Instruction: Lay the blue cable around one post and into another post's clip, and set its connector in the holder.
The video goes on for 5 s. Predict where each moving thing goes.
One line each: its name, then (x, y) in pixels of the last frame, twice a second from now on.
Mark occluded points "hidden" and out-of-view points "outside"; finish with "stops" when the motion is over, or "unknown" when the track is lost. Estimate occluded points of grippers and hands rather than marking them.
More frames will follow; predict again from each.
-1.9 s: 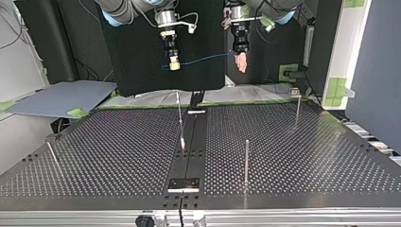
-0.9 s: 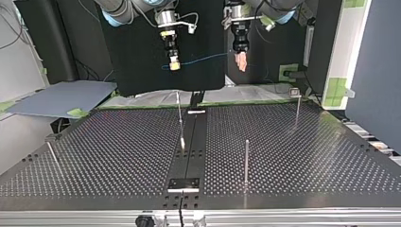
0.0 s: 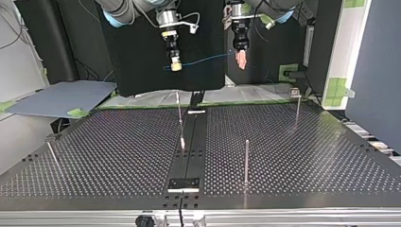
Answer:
blue cable: (211, 58) (216, 53) (217, 55) (215, 70) (214, 84) (221, 98) (243, 117) (264, 139) (261, 144) (248, 149) (235, 149)
robot's left gripper: (241, 58) (241, 58) (244, 53) (242, 67) (246, 87) (265, 114) (301, 141) (331, 170) (319, 166) (300, 168) (286, 162)
robot's right gripper: (176, 66) (193, 59) (194, 60) (189, 77) (178, 89) (175, 97) (176, 110) (186, 127) (177, 146) (174, 156) (158, 158)

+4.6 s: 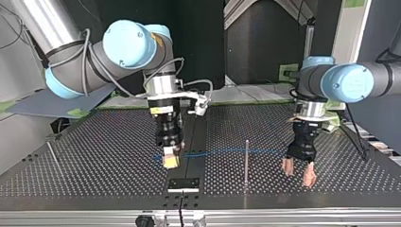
blue cable: (246, 150) (233, 149) (223, 151) (218, 155) (217, 157) (218, 153) (217, 146) (216, 143) (214, 140) (213, 139) (211, 143)
robot's left gripper: (299, 169) (284, 161) (275, 155) (270, 154) (267, 153) stops
robot's right gripper: (172, 157) (157, 156) (134, 146) (112, 142) (123, 129) (127, 111) (132, 88) (131, 65) (132, 62) (132, 69) (128, 77)

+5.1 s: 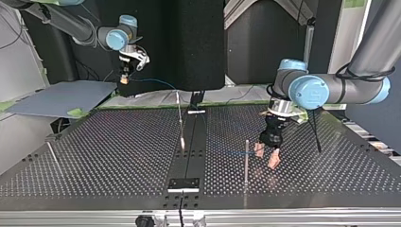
blue cable: (211, 143) (212, 144) (213, 144) (214, 144) (216, 144) (218, 144) (220, 145) (220, 149) (220, 153) stops
robot's left gripper: (267, 153) (266, 151) (265, 153) (266, 151) (267, 148) (275, 155) (286, 170) (278, 173) (273, 161) (265, 146) (265, 154)
robot's right gripper: (126, 78) (116, 88) (113, 92) (113, 92) (113, 92) (113, 91) (114, 92) stops

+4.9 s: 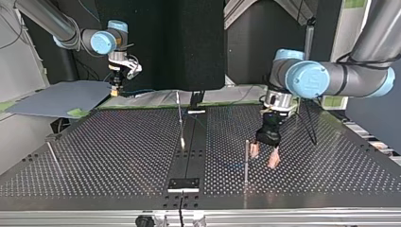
robot's left gripper: (264, 153) (261, 148) (267, 139) (273, 134) (292, 144) (289, 152) (282, 142) (277, 132) stops

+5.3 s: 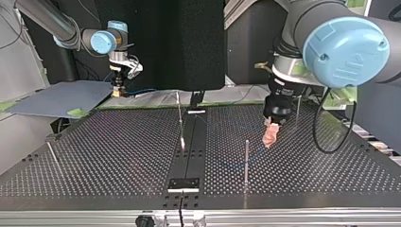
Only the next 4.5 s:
robot's left gripper: (271, 124) (254, 111) (233, 97) (225, 83) (223, 67) (223, 50) (217, 45) (210, 52) (195, 63) (192, 70)
robot's right gripper: (119, 92) (119, 91) (120, 91) (121, 91) (122, 91) (128, 85) (133, 83) (134, 80) (135, 77) (132, 76)

